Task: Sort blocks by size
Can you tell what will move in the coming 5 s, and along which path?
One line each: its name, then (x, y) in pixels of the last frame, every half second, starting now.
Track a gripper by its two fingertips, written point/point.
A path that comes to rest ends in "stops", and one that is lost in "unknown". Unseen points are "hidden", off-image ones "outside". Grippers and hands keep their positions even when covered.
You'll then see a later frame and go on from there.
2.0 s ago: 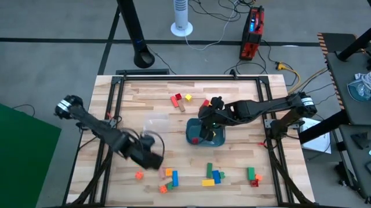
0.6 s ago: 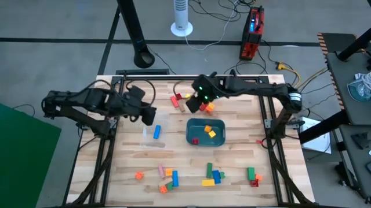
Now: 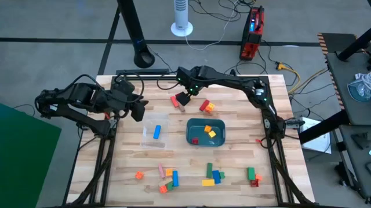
right gripper: (184, 95)/(192, 102) (184, 95)/(192, 101) (185, 95)/(191, 101) (185, 95)/(191, 100) (189, 109)/(193, 115) (193, 122)/(194, 130) (198, 137)/(199, 145) (204, 152)/(210, 159) (208, 165)/(218, 171) (207, 167)/(216, 170) (205, 169)/(215, 169)

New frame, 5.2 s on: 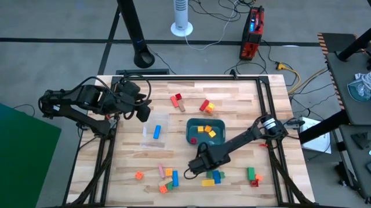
long green block: (209, 170) (210, 170) (206, 166) (182, 149) (159, 132) (153, 129) stops
left gripper: (151, 101)/(149, 110) (151, 100)/(149, 109) (151, 99)/(149, 108) (147, 93)/(148, 100) (143, 87)/(147, 92) (143, 117)/(140, 124) (144, 156)/(131, 165) (148, 173)/(135, 180) (146, 172)/(135, 179) (147, 173)/(138, 179) (148, 174)/(140, 179)
right gripper: (205, 170)/(214, 168) (206, 170)/(214, 169) (203, 166)/(209, 166) (181, 148)/(185, 150) (159, 129)/(161, 134) (169, 118)/(172, 125) (187, 109)/(191, 118) (184, 111)/(189, 119) (184, 112)/(189, 119) (185, 113)/(190, 120) (186, 114)/(190, 121)

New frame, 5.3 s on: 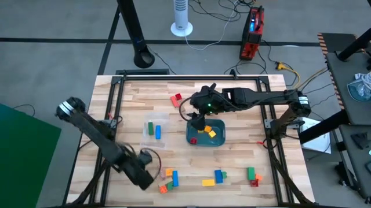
small orange block: hidden (154, 127) (163, 121) (173, 120) (176, 121) (179, 118) hidden (201, 140) stops
left gripper: (148, 174)/(142, 180) (156, 127)/(155, 129) (165, 120)/(165, 124) (175, 118)/(175, 122) (178, 118)/(177, 122) (176, 110)/(174, 117) (162, 107)/(162, 115) (163, 110)/(164, 117) (163, 108)/(164, 114) (163, 106)/(164, 112) (163, 105)/(165, 111)
right gripper: (187, 114)/(191, 121) (174, 118)/(176, 132) (170, 112)/(171, 129) (170, 112)/(171, 129) (171, 114)/(171, 127) (175, 113)/(174, 122) (201, 133)/(202, 140) (200, 126)/(202, 136) (201, 117)/(205, 124) (201, 108)/(207, 113) (206, 99)/(213, 103)

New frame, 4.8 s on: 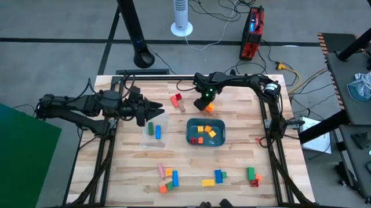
long red block: hidden (215, 96) (215, 96) (215, 97) (215, 97) (213, 104) (207, 116) (198, 130) (197, 133) (198, 134) hidden
left gripper: (163, 105)/(165, 111) (163, 105)/(165, 111) (163, 105)/(165, 111) (163, 104)/(165, 110) (162, 103)/(165, 110) (168, 105)/(170, 114) (178, 110)/(178, 123) (189, 120)/(187, 133) (194, 124)/(191, 137) (196, 128)/(195, 136) (183, 128)/(181, 135)
right gripper: (202, 102)/(208, 106) (213, 94)/(219, 98) (213, 94)/(220, 98) (214, 94)/(219, 99) (215, 94)/(218, 100) (215, 102)/(215, 107) (211, 115)/(209, 120) (202, 128)/(199, 134) (201, 132)/(199, 137) (202, 132)/(199, 137) (198, 128)/(199, 133)

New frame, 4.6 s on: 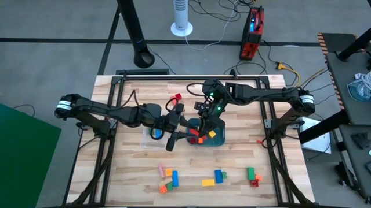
long red block: (198, 134) hidden hidden hidden hidden (158, 137) stops
left gripper: (197, 128)/(195, 136) (180, 128)/(177, 135) (162, 128)/(159, 134) (153, 124)/(149, 131) (156, 115)/(152, 124) (159, 105)/(154, 117) (155, 96)/(153, 105) (150, 92)/(151, 97) (146, 89)/(148, 93) stops
right gripper: (202, 132)/(199, 138) (197, 127)/(199, 132) (193, 123)/(198, 127) (189, 116)/(196, 121) (187, 108)/(195, 113) (185, 100)/(194, 105) (180, 99)/(189, 103) (177, 102)/(185, 104) (179, 106)/(187, 104) (180, 105)/(189, 102) (182, 106)/(189, 103)

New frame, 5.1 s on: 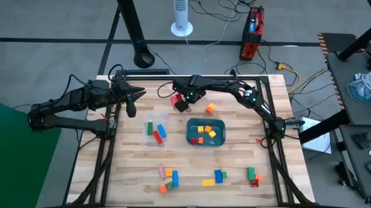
long brown block: (186, 107) hidden hidden (186, 105) (188, 106) (183, 106) (169, 110) (155, 115) (151, 124) (152, 132) (152, 132)
left gripper: (145, 88)/(146, 91) (145, 88)/(146, 91) (154, 91)/(156, 94) (172, 95)/(173, 100) (181, 97)/(181, 106) (183, 101)/(181, 109) (170, 106)/(167, 113) (157, 112)/(153, 117) (153, 118)/(147, 124) (156, 111)/(146, 118) (157, 97)/(149, 106)
right gripper: (182, 106)/(190, 103) (184, 108)/(190, 105) (186, 106)/(190, 105) (194, 106)/(193, 110) (196, 107)/(195, 111) (193, 104)/(194, 109) (193, 101)/(196, 104) (192, 97)/(199, 99) (194, 95)/(202, 97) (201, 95)/(210, 99) (206, 101)/(216, 105)

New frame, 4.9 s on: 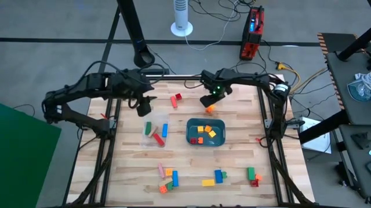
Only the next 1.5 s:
right gripper: (206, 101)/(215, 105) (209, 102)/(217, 106) (212, 104)/(220, 107) (213, 105)/(221, 108)

